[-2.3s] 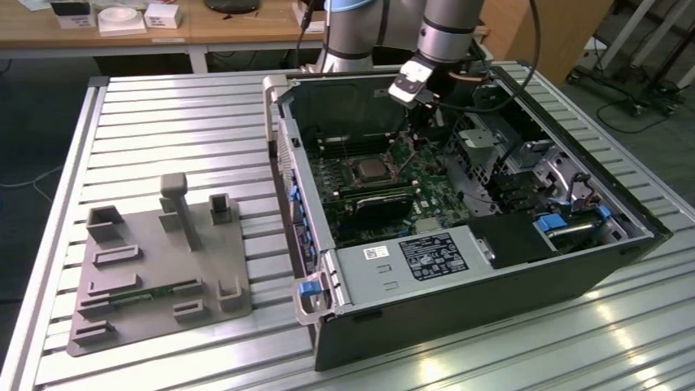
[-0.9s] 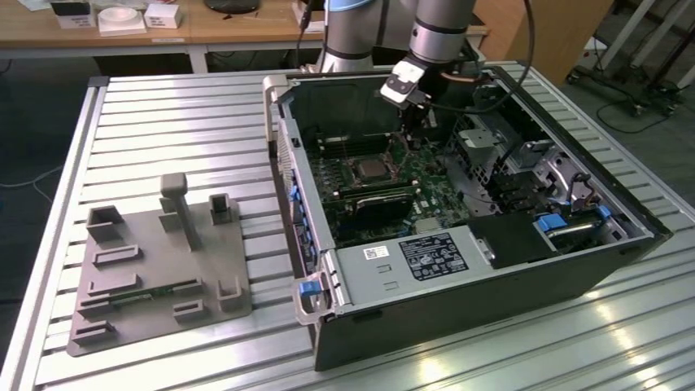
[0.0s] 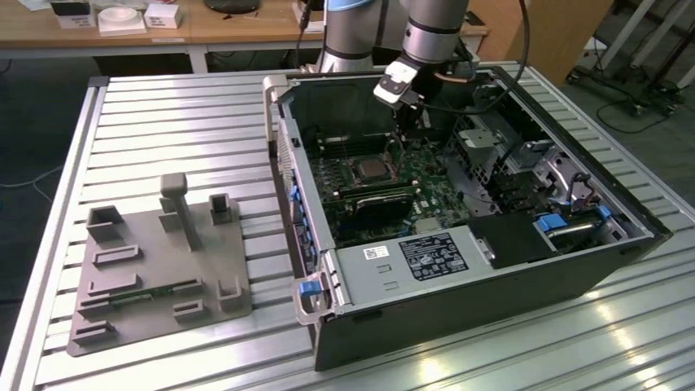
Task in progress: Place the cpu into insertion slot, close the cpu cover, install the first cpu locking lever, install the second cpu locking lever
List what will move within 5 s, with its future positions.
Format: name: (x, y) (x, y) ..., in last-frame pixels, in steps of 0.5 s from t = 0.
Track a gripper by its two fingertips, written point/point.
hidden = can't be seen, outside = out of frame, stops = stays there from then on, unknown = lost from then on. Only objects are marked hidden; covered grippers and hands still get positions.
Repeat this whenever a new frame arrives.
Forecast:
metal cpu socket cover: (392, 151) (384, 158) (377, 165) stops
gripper: (401, 151)/(401, 151) (399, 151)/(399, 151) (397, 151)/(397, 151) (397, 151)/(396, 151) (394, 152)/(394, 152) (392, 153)/(392, 153) (382, 156)/(382, 156) (375, 158)/(375, 158) (368, 161)/(368, 161) (362, 164)/(362, 163) (361, 167)/(361, 167)

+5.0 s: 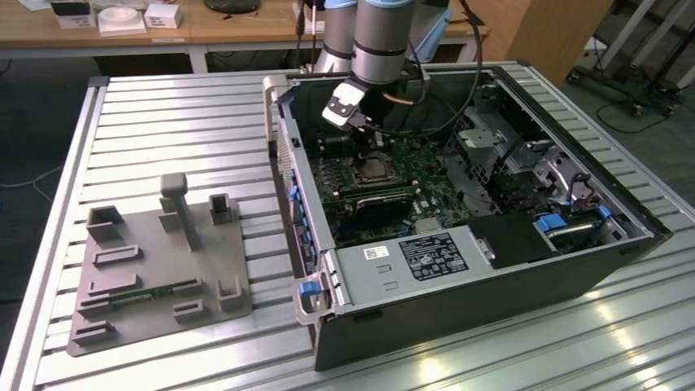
gripper: (361, 167)/(361, 167) (360, 168)/(360, 168) (360, 168)/(360, 168) (361, 166)/(361, 166) (369, 165)/(369, 165) (374, 165)/(374, 165) stops

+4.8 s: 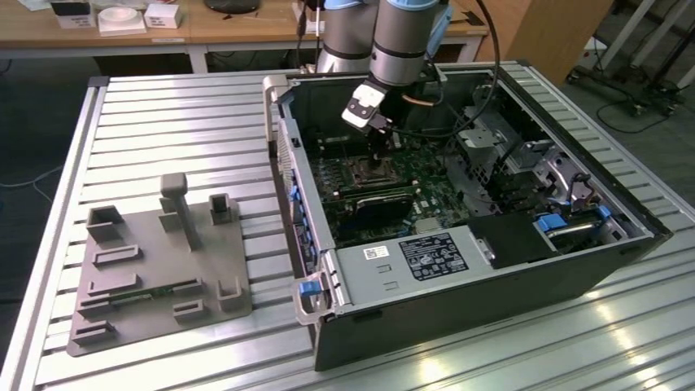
gripper: (375, 168)/(375, 168) (376, 164)/(376, 164) (377, 159)/(377, 159) (378, 157)/(378, 156) (378, 156)/(378, 156) (377, 157)/(377, 157) (370, 158)/(370, 158) (363, 158)/(363, 158) stops

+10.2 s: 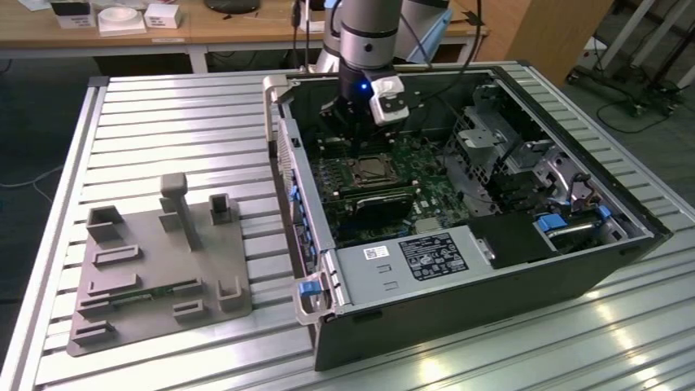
gripper: (356, 157)/(356, 157) (356, 156)/(356, 156) (356, 155)/(356, 155) (354, 155)/(353, 155) (349, 156)/(349, 156) (348, 156)/(348, 156) (348, 156)/(348, 156) (348, 156)/(348, 156) (345, 156)/(345, 156) stops

